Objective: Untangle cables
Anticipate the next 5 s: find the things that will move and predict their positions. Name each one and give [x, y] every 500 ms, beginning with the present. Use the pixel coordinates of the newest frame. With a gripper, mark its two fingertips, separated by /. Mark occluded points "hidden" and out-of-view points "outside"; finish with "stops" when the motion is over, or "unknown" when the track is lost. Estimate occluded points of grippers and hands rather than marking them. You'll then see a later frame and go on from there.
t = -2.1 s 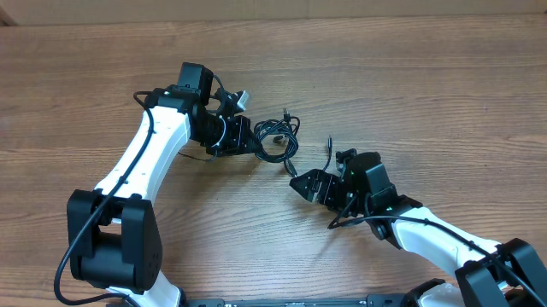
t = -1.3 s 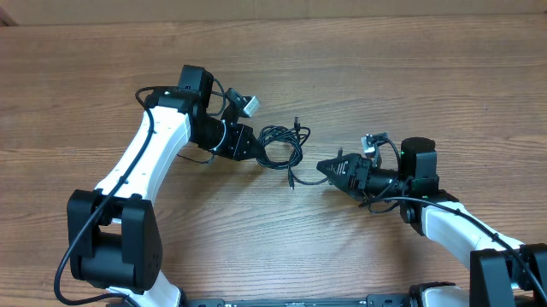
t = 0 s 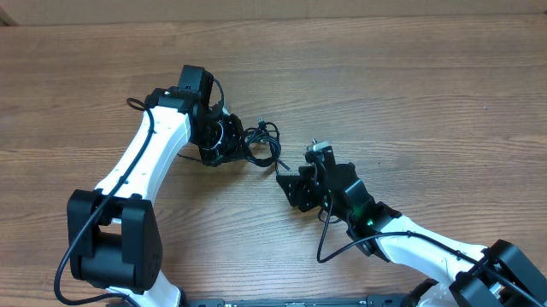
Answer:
tangled black cables: [264, 147] [269, 150] [277, 150] [289, 147] [296, 159] [304, 170] [291, 158] [283, 161] [285, 177] [288, 191] [301, 201]
robot's left gripper: [249, 154]/[249, 154] [258, 157]/[258, 157] [256, 156]/[256, 156] [277, 152]/[278, 152] [272, 157]/[273, 157] [292, 180]/[292, 180] [273, 160]/[273, 160] [264, 165]/[264, 165] [261, 173]/[262, 174] [264, 187]/[265, 188] [280, 192]/[281, 193]
robot's right gripper: [280, 177]/[299, 170] [289, 174]/[298, 171] [292, 171]/[292, 171] [292, 172]/[292, 172] [297, 176]/[297, 176] [302, 174]/[303, 174] [288, 173]/[323, 163] [299, 177]/[336, 166] [291, 182]/[325, 162] [289, 193]/[315, 168] [297, 192]/[300, 188]

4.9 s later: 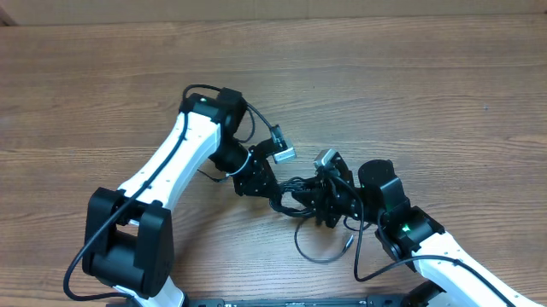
tangled black cables: [300, 202] [305, 199] [309, 176] [312, 164] [311, 157] [302, 157] [294, 157] [287, 157] [280, 156] [283, 159] [294, 156]
robot's left gripper: [279, 195]/[279, 195] [285, 178]/[285, 178] [257, 155]/[290, 145] [276, 152]/[304, 140] [287, 161]/[306, 154] [298, 156]/[299, 156] [258, 147]/[259, 147] [269, 151]/[271, 150] [272, 156]/[273, 155] [264, 153]/[265, 153] [282, 147]/[283, 147]
robot's right gripper: [294, 193]/[301, 184] [303, 186]/[304, 185] [319, 165]/[320, 166] [325, 150]/[326, 151] [321, 143]/[322, 144] [315, 141]/[319, 147] [298, 161]/[326, 169] [286, 176]/[307, 176] [300, 168]/[300, 168] [317, 157]/[317, 157] [299, 170]/[299, 170]

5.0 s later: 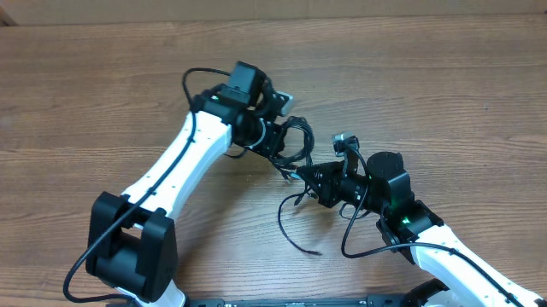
tangled black cables: [294, 156] [300, 167] [305, 179] [298, 177] [291, 176] [289, 179] [296, 190] [298, 194] [300, 196] [300, 200] [297, 204]
robot's left gripper: [282, 147]/[283, 147] [298, 157]/[299, 157] [303, 176]/[304, 176] [308, 178]/[308, 178] [281, 165]/[281, 165] [290, 177]/[290, 177] [293, 186]/[294, 187] [294, 193]/[294, 194] [298, 194]/[299, 194] [303, 200]/[303, 200] [299, 204]/[299, 204]
robot's right gripper: [299, 170]/[299, 170] [307, 166]/[307, 166] [310, 161]/[310, 161] [306, 158]/[314, 158] [299, 172]/[315, 165] [306, 176]/[322, 160] [310, 173]/[323, 160] [320, 167]/[333, 151] [319, 168]/[331, 153] [314, 168]/[327, 155] [301, 163]/[318, 151]

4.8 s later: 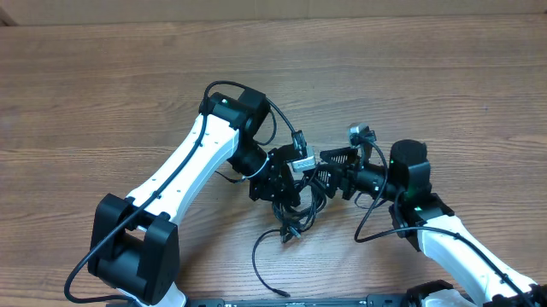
tangled black cables: [298, 206] [296, 203] [302, 199] [311, 194] [315, 192] [316, 192] [316, 196] [311, 212] [312, 206] [300, 192] [285, 174]
robot's left gripper: [300, 203]/[300, 203] [300, 207]/[300, 207] [304, 205]/[304, 206] [307, 205]/[307, 206] [315, 200]/[315, 200] [314, 200]/[314, 201] [315, 197]/[315, 198] [310, 221]/[310, 221] [305, 228]/[305, 228] [296, 202]/[295, 202] [297, 182]/[297, 182]
robot's right gripper: [303, 168]/[319, 155] [303, 157]/[323, 150] [323, 151]/[341, 147] [341, 147]/[355, 144] [346, 145]/[360, 146] [345, 145]/[356, 142] [321, 164]/[330, 161] [305, 175]/[322, 171] [397, 137]/[416, 149] [414, 128]/[434, 146] [380, 136]/[389, 141]

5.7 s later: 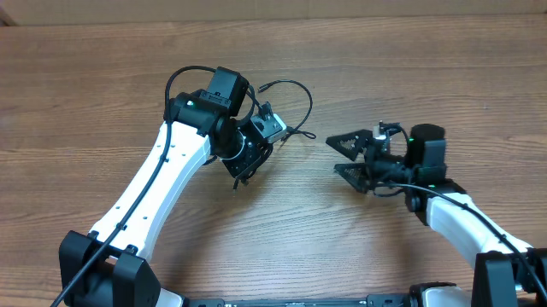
tangled black cables: [264, 148] [266, 153] [269, 150] [273, 149] [276, 162] [276, 162] [276, 162] [276, 161] [273, 158] [270, 156] [261, 146]
robot's left gripper: [256, 162]/[256, 162] [261, 169]/[261, 169] [263, 163]/[263, 163] [256, 142]/[262, 148] [252, 144]/[276, 163] [259, 155]/[270, 175] [261, 163]/[268, 176] [265, 172]/[265, 172] [259, 165]/[260, 165] [261, 165]/[261, 165] [237, 154]/[237, 154]
robot's right gripper: [326, 142]/[334, 166] [303, 128]/[305, 159] [292, 134]/[295, 149] [298, 157]/[298, 157] [295, 160]/[295, 160] [295, 162]/[295, 162] [295, 162]/[295, 162] [296, 165]/[296, 165] [282, 156]/[301, 169] [283, 150]/[302, 171] [252, 196]/[276, 187]

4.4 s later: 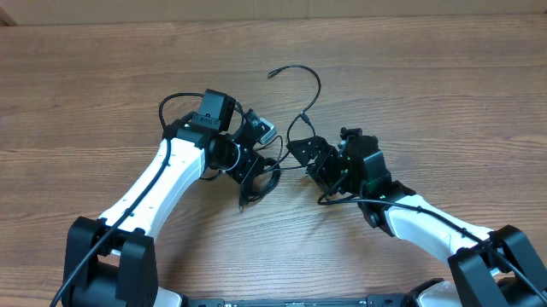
tangled black cables: [273, 159] [261, 146] [264, 148] [265, 149] [256, 149] [255, 148] [271, 135] [272, 145] [272, 154] [268, 158] [267, 157]
robot's left gripper: [262, 168]/[262, 168] [237, 154]/[237, 154] [245, 164]/[246, 164] [256, 153]/[256, 153] [238, 128]/[238, 128] [194, 123]/[194, 123] [195, 139]/[195, 139] [235, 145]/[262, 143] [249, 129]/[276, 114] [295, 161]/[312, 139] [305, 161]/[311, 154]
robot's right gripper: [288, 147]/[306, 168] [257, 185]/[282, 184] [252, 193]/[270, 174] [255, 200]/[258, 196] [249, 210]/[249, 210] [268, 198]/[268, 198] [342, 141]/[342, 141] [327, 151]/[327, 151] [319, 159]/[319, 159] [304, 169]/[304, 169] [304, 169]/[304, 169]

